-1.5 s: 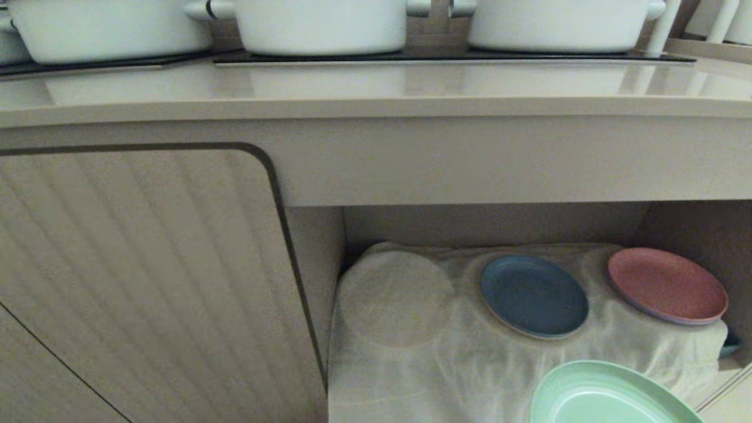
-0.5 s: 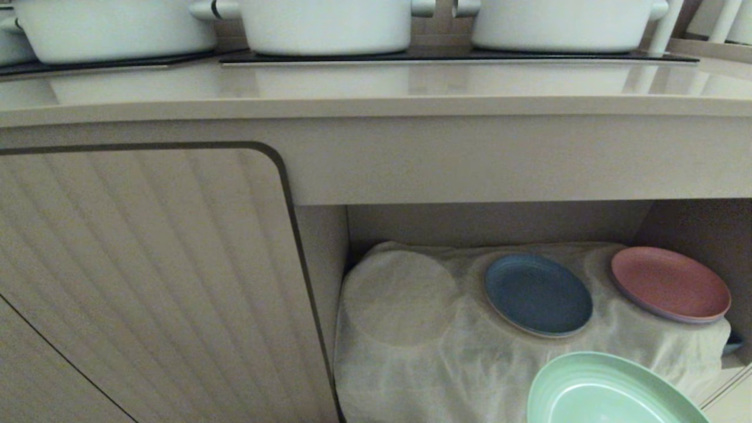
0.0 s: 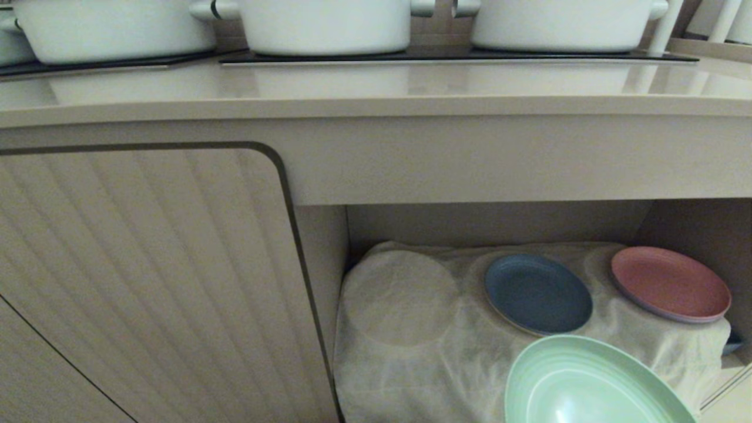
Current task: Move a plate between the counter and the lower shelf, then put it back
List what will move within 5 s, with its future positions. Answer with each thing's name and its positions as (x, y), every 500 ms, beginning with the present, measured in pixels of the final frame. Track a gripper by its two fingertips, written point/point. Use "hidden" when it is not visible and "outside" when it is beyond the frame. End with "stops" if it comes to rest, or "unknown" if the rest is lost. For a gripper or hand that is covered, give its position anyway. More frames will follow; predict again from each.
green plate: (604, 416) (571, 397) (538, 378) (504, 363) (471, 353) (446, 333) (433, 317) (423, 307) (415, 307) (407, 306) (406, 307)
robot's right gripper: outside outside (615, 401)/(619, 403) (572, 378)/(575, 380) (535, 361)/(538, 363) (504, 336)/(507, 337) (485, 321)/(488, 322) (475, 314)/(477, 315) (464, 310)/(466, 311) (454, 310)/(456, 311) (453, 311)/(455, 312)

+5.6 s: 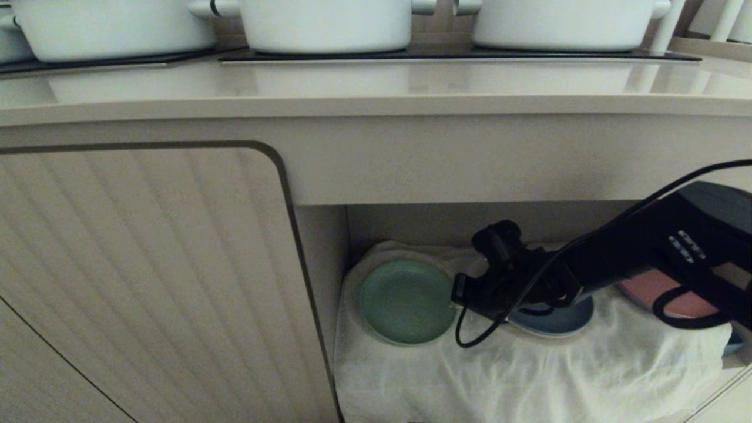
robot's right gripper: (454, 306)/(456, 307) (452, 303)/(455, 304) (453, 304)/(456, 305) (448, 300)/(463, 307) (441, 293)/(473, 308) (448, 301)/(488, 319) (463, 313)/(510, 333) (495, 340)/(538, 357) (564, 382)/(567, 383) (639, 390)/(642, 391) (729, 394)/(732, 394)

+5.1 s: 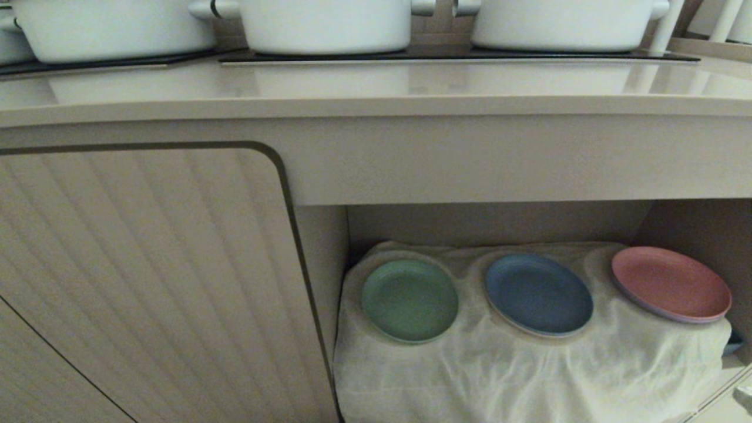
robot's right gripper: (739, 397)/(742, 398) outside outside outside outside outside outside outside outside (728, 337)/(730, 335) (651, 355)/(652, 354)

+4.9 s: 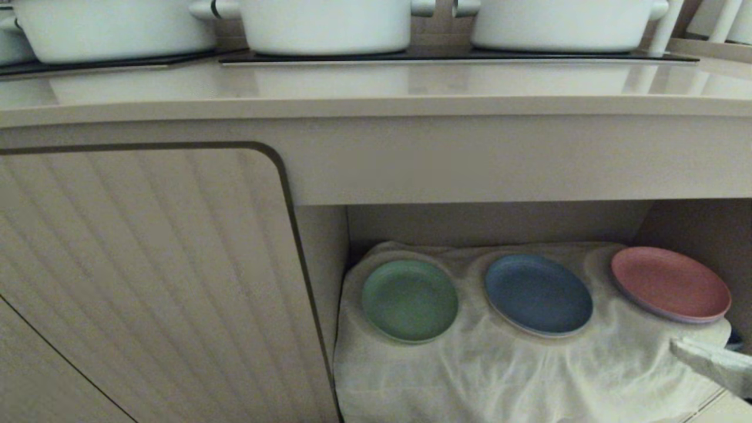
robot's right gripper: (668, 348)/(670, 347) (609, 372)/(611, 371) (552, 359)/(552, 358) (498, 331)/(499, 330) (477, 322)/(478, 322) (457, 310)/(458, 310) (459, 311)/(461, 312) (461, 304)/(462, 304) (454, 305)/(459, 306) (442, 303)/(469, 307) (431, 288)/(466, 293)

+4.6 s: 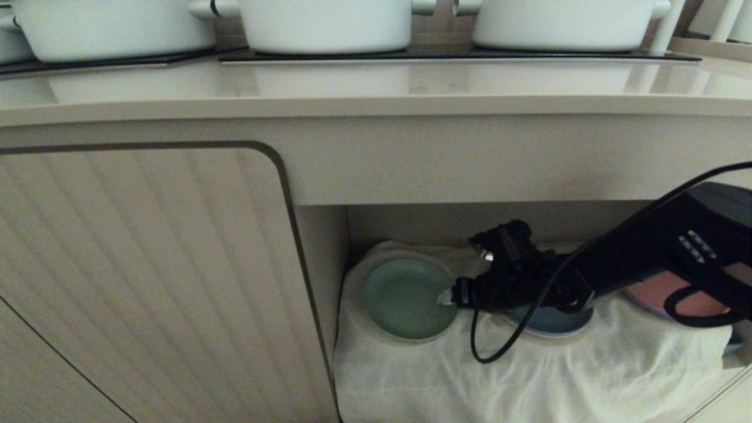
robot's right gripper: (440, 300)/(469, 304) (430, 288)/(465, 293) (421, 295)/(459, 300) (417, 295)/(457, 299) (412, 293)/(452, 299) (413, 299)/(455, 304) (414, 299)/(456, 304) (413, 300)/(455, 305) (414, 304)/(456, 309) (414, 306)/(456, 310) (428, 311)/(449, 313)

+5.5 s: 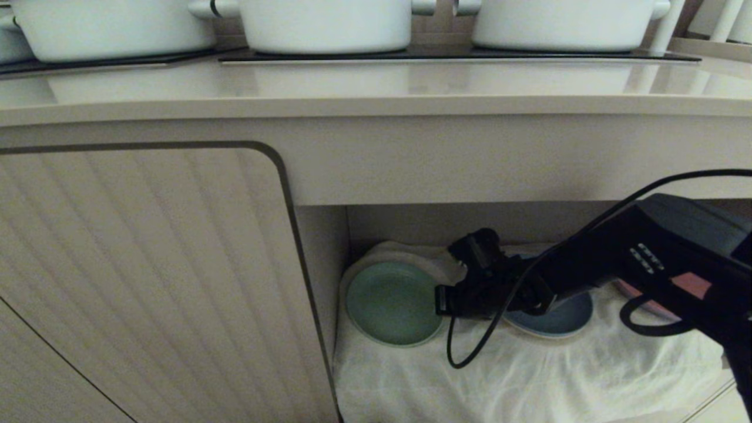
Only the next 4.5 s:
green plate: (395, 303) (398, 304) (401, 307) (406, 316) (417, 322) (431, 322) (449, 326) (464, 337) (480, 350) (497, 362)
robot's right gripper: (437, 312)/(440, 313) (439, 313)/(443, 314) (445, 315)/(449, 315) (451, 314)/(455, 314) (461, 313)/(464, 313) (478, 315)/(481, 316) (498, 323)/(501, 324) (513, 333)/(516, 333) (533, 347)/(536, 348) (561, 365)/(564, 367)

